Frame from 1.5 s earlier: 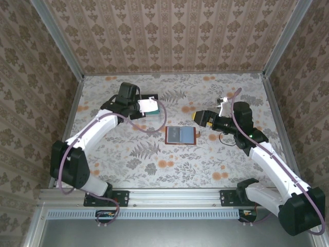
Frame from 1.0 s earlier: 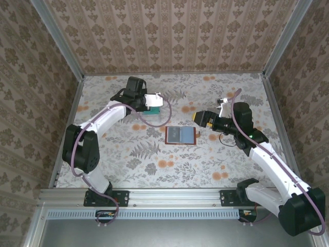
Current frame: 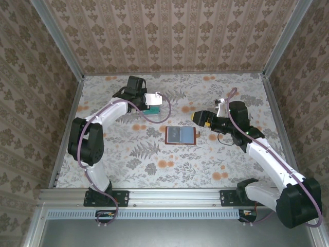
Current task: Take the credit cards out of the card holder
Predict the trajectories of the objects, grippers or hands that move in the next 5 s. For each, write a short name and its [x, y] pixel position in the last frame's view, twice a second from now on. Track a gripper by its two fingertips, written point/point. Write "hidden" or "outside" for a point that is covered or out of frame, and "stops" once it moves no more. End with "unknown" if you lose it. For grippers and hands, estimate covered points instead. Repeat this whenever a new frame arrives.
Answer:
robot's left gripper: [149, 100]/[149, 100] [149, 98]/[149, 101] [148, 95]/[149, 99] [147, 89]/[149, 98] [147, 92]/[149, 101] [146, 86]/[148, 95] [142, 82]/[148, 94] [123, 84]/[141, 91] [134, 117]/[144, 115] [160, 131]/[165, 130] [168, 135]/[171, 134]
robot's right gripper: [192, 117]/[202, 121] [192, 116]/[202, 120] [192, 116]/[202, 120] [192, 116]/[202, 120] [192, 115]/[202, 119] [192, 115]/[202, 119] [191, 117]/[202, 121] [185, 126]/[192, 127] [188, 135]/[191, 135] [192, 136]/[193, 136] [192, 137]/[193, 137]

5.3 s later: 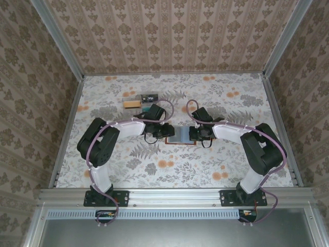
robot's left gripper: [169, 135]/[173, 134] [170, 136]/[175, 134] [174, 136]/[183, 134] [185, 130]/[193, 129] [180, 134]/[188, 132] [172, 132]/[172, 132] [171, 136]/[171, 136] stops
robot's right gripper: [192, 137]/[193, 137] [191, 136]/[193, 136] [191, 136]/[193, 136] [196, 136]/[199, 136] [198, 133]/[201, 134] [187, 126]/[189, 127] [182, 131]/[184, 132] [180, 133]/[183, 134] [180, 134]/[182, 135] [180, 134]/[181, 134] [184, 133]/[184, 133]

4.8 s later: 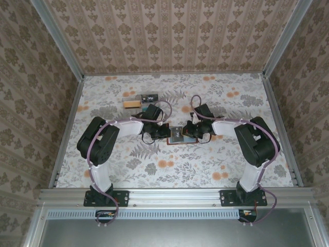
black credit card: [177, 134] [181, 128] [184, 121] [184, 117] [182, 116] [184, 114] [173, 111] [153, 102] [151, 99] hidden hidden
robot's left gripper: [170, 136]/[170, 136] [169, 137]/[169, 137] [168, 125]/[175, 121] [175, 115]/[178, 112] [179, 117]/[180, 115] [180, 114]/[180, 114] [169, 112]/[169, 112] [149, 105]/[149, 105] [144, 100]/[144, 100] [148, 97]/[148, 97] [149, 99]/[149, 99]
robot's right gripper: [183, 134]/[183, 134] [187, 132]/[187, 133] [190, 122]/[191, 122] [188, 114]/[188, 115] [188, 115]/[188, 115] [188, 115]/[190, 116] [188, 113]/[198, 119] [190, 114]/[201, 120] [192, 115]/[203, 120] [193, 116]/[205, 121] [194, 115]/[206, 120]

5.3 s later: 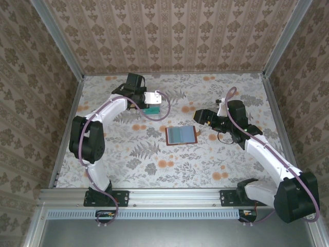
robot's left gripper: [149, 100]/[149, 100] [148, 94]/[149, 100] [147, 88]/[148, 96] [147, 89]/[149, 101] [146, 87]/[149, 99] [145, 85]/[148, 97] [144, 82]/[150, 98] [129, 71]/[146, 82] [125, 104]/[139, 104] [153, 128]/[156, 127] [167, 135]/[169, 134]
robot's right gripper: [194, 115]/[206, 121] [194, 115]/[206, 121] [194, 115]/[206, 121] [194, 115]/[206, 121] [194, 115]/[206, 121] [194, 115]/[206, 121] [194, 115]/[206, 121] [191, 116]/[204, 121] [182, 125]/[197, 126] [189, 134]/[194, 134] [190, 136]/[193, 136]

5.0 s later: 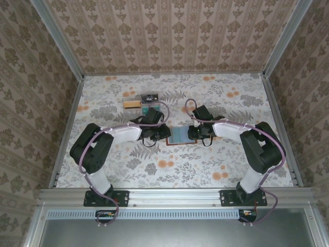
brown card holder with clear sleeves: [181, 135] [181, 135] [183, 135] [184, 134] [188, 135] stops
teal credit card: [175, 135] [175, 135] [177, 134] [178, 134] [181, 135] stops
robot's left gripper: [166, 135]/[169, 134] [168, 134]/[170, 134] [169, 135]/[176, 133] [173, 133]/[182, 130] [175, 134]/[185, 130] [177, 135]/[187, 132] stops
robot's right gripper: [190, 136]/[193, 136] [190, 136]/[193, 136] [190, 136]/[193, 136] [190, 135]/[193, 135] [190, 135]/[196, 135] [198, 134]/[206, 134] [200, 136]/[206, 137] stops

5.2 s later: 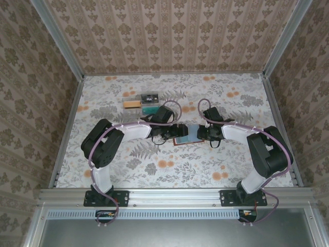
robot's left gripper: [176, 136]/[186, 134] [177, 136]/[188, 134] [180, 136]/[192, 133] [180, 136]/[192, 133] [175, 135]/[185, 133] [176, 139]/[177, 139] stops
robot's right gripper: [199, 136]/[204, 136] [199, 136]/[204, 136] [199, 136]/[204, 137] [202, 130]/[209, 131] [191, 133]/[195, 134] [188, 134]/[191, 135] stops

